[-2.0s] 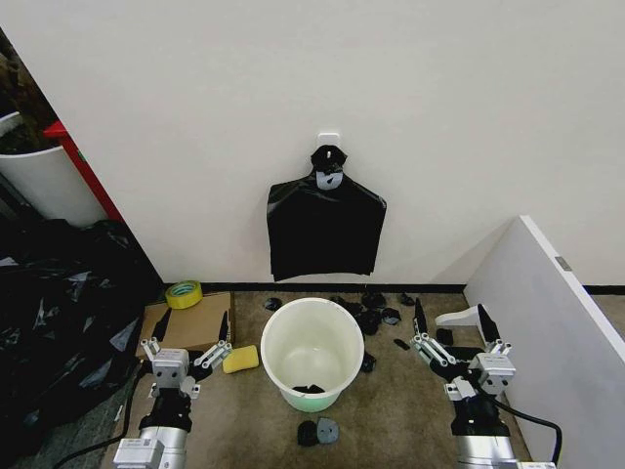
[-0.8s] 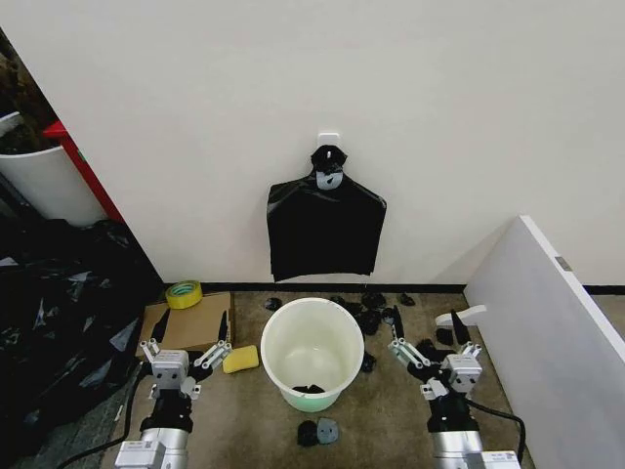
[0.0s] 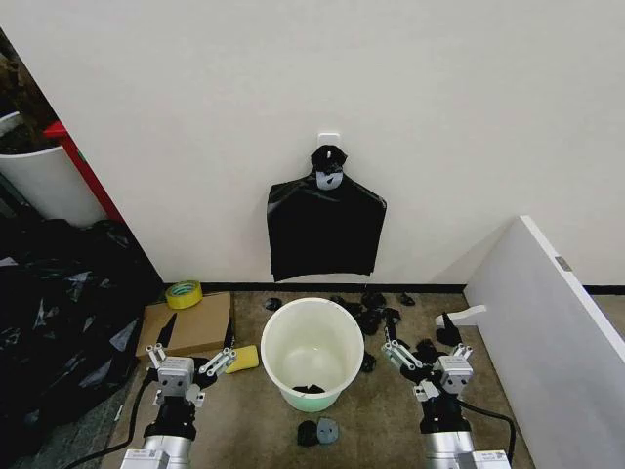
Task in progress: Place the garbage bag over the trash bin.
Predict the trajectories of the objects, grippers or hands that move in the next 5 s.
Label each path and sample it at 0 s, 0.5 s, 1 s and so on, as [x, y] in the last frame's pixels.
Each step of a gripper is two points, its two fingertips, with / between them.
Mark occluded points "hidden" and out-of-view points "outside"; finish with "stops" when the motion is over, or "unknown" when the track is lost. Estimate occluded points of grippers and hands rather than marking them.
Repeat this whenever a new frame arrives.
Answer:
black garbage bag: [325, 227] [325, 227] [325, 227] [325, 227] [325, 227] [325, 227] [325, 227] [325, 227] [326, 228] [323, 235] [320, 242]
robot's left gripper: [177, 317]/[229, 321] [180, 318]/[231, 322] [185, 325]/[235, 330] [176, 331]/[228, 334] [173, 335]/[225, 336] [171, 333]/[224, 334] [169, 333]/[221, 333] [170, 330]/[222, 329] [170, 327]/[223, 327] stops
robot's right gripper: [441, 312]/[392, 311] [440, 312]/[393, 312] [412, 293]/[372, 295] [363, 239]/[329, 241] [348, 206]/[315, 206] [343, 184]/[316, 175] [337, 179]/[318, 173] [333, 178]/[329, 176] [330, 195]/[330, 195] [324, 228]/[323, 228] [322, 272]/[322, 272]

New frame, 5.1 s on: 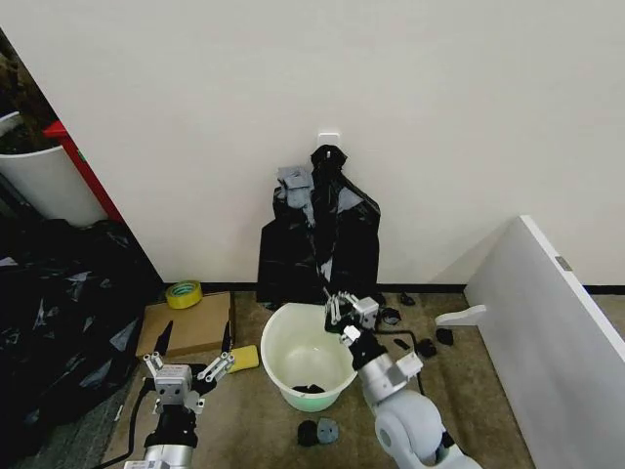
black garbage bag: [319, 243] [319, 254] [324, 256] [322, 258] [323, 259] [323, 254] [328, 243] [328, 237] stops
robot's left gripper: [173, 324]/[226, 325] [174, 322]/[227, 323] [174, 322]/[227, 322] [174, 322]/[227, 323] [175, 322]/[228, 323] [176, 321]/[229, 322] [181, 314]/[233, 317] [180, 316]/[231, 319] [181, 316]/[233, 318] [187, 313]/[237, 317] [206, 299]/[253, 306]
robot's right gripper: [321, 277]/[321, 277] [316, 306]/[316, 306] [311, 340]/[311, 340] [312, 365]/[311, 365] [315, 376]/[315, 376] [319, 369]/[319, 369] [351, 339]/[334, 352] [379, 274]/[346, 284] [362, 255]/[338, 261] [352, 258]/[345, 260] [352, 259]/[352, 259]

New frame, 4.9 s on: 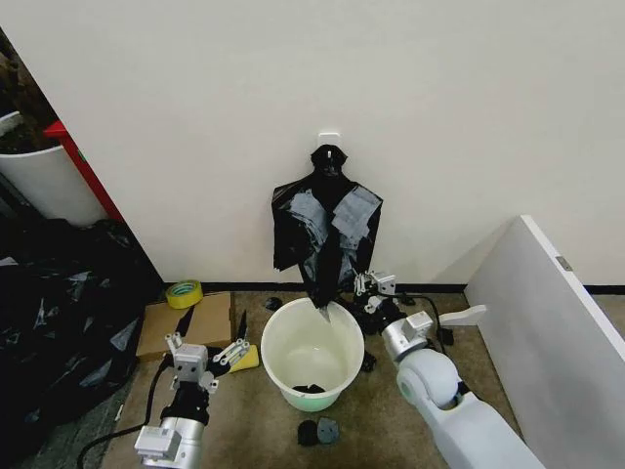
black garbage bag: [327, 235] [327, 236] [326, 236] [327, 236] [327, 236] [327, 238] [326, 251] [327, 285] [334, 316] [336, 308] [322, 274]
robot's left gripper: [198, 306]/[246, 311] [234, 271]/[274, 289] [265, 265]/[300, 287] [281, 246]/[314, 265] [301, 250]/[318, 259] [306, 258]/[306, 258] [293, 282]/[293, 282] [283, 308]/[283, 308] [292, 362]/[292, 362] [288, 323]/[289, 323] [241, 269]/[241, 269]
robot's right gripper: [352, 259]/[351, 259] [344, 254]/[344, 254] [339, 255]/[339, 255] [344, 254]/[344, 254] [343, 254]/[342, 254] [347, 254]/[347, 254] [355, 284]/[355, 284] [356, 315]/[356, 315] [369, 340]/[369, 340] [383, 281]/[383, 281] [391, 262]/[391, 262]

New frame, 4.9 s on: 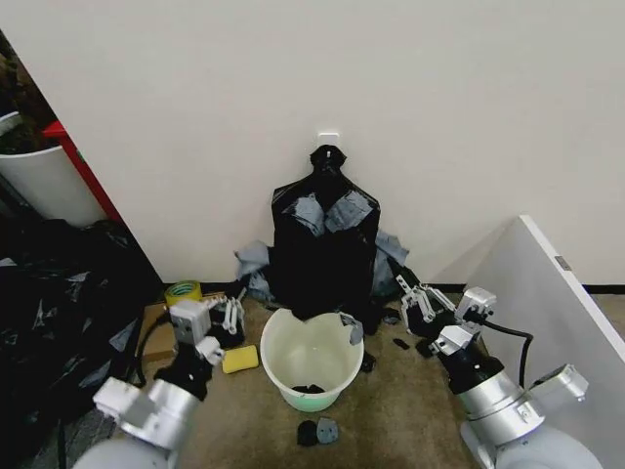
black garbage bag: [322, 274] [321, 274] [324, 288] [320, 297] [311, 302] [313, 316] [314, 325] [315, 342] [312, 357] [315, 366] [315, 371]
robot's left gripper: [246, 274]/[247, 274] [246, 252]/[247, 252] [243, 228]/[243, 228] [260, 251]/[260, 251] [261, 253]/[262, 253] [272, 295]/[272, 295] [313, 328]/[313, 328] [294, 337]/[295, 337] [267, 365]/[267, 365] [262, 389]/[262, 389] [250, 393]/[251, 393]
robot's right gripper: [392, 262]/[392, 262] [387, 244]/[387, 244] [382, 234]/[382, 234] [358, 246]/[358, 246] [343, 270]/[343, 270] [345, 313]/[345, 313] [363, 324]/[363, 325] [369, 339]/[368, 339] [368, 373]/[368, 373] [377, 392]/[377, 392] [378, 402]/[378, 402]

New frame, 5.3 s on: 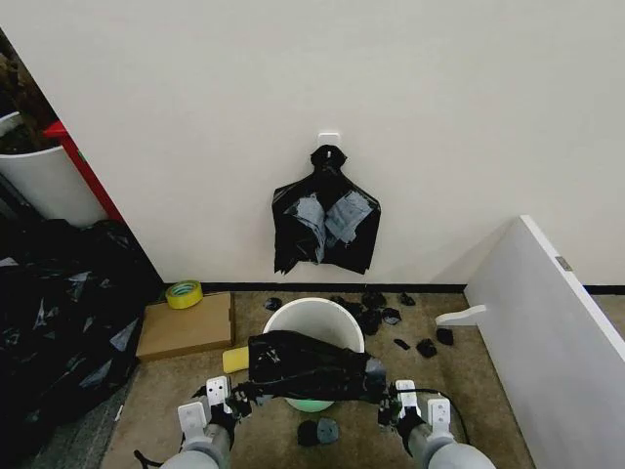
black garbage bag: [312, 370] [307, 369] [311, 367] [307, 360] [304, 358] [303, 360] [301, 363] [299, 367] stops
robot's left gripper: [243, 386]/[243, 386] [239, 378]/[239, 378] [219, 365]/[240, 361] [189, 351]/[229, 344] [182, 334]/[220, 326] [219, 354]/[250, 353] [220, 356]/[252, 367] [242, 361]/[273, 383] [218, 331]/[259, 348] [179, 337]/[226, 337] [181, 349]/[228, 348]
robot's right gripper: [376, 392]/[376, 392] [367, 384]/[367, 384] [381, 389]/[363, 393] [399, 383]/[362, 394] [400, 388]/[362, 402] [400, 378]/[361, 390] [400, 371]/[361, 384] [403, 357]/[362, 369] [396, 314]/[362, 327] [365, 296]/[340, 311] [338, 303]/[321, 315]

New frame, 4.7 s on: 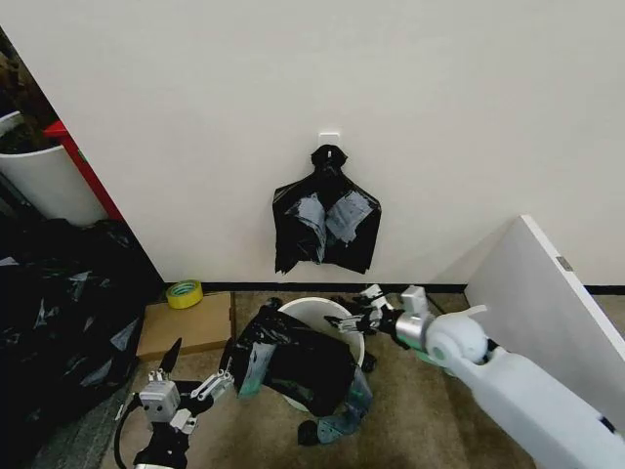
black garbage bag: [301, 370] [301, 370] [297, 368] [300, 357] [306, 343] [298, 344] [292, 347] [290, 352] stops
pale green trash bin: [312, 353] [312, 353] [312, 353] [321, 348] [330, 344] [323, 350] [317, 353] stops
robot's left gripper: [181, 341]/[228, 341] [185, 352]/[231, 351] [187, 351]/[233, 350] [191, 346]/[237, 345] [193, 340]/[238, 339] [193, 342]/[239, 341] [193, 343]/[239, 342] [197, 347]/[243, 347] [196, 354]/[242, 353] [207, 354]/[252, 355] [230, 347]/[272, 352]
robot's right gripper: [351, 300]/[328, 316] [334, 305]/[322, 314] [327, 312]/[326, 313] [356, 316]/[356, 316] [370, 324]/[370, 324] [367, 338]/[367, 338] [358, 343]/[357, 342] [363, 342]/[356, 340] [398, 319]/[368, 317] [322, 325]/[289, 344] [314, 328]/[301, 335]

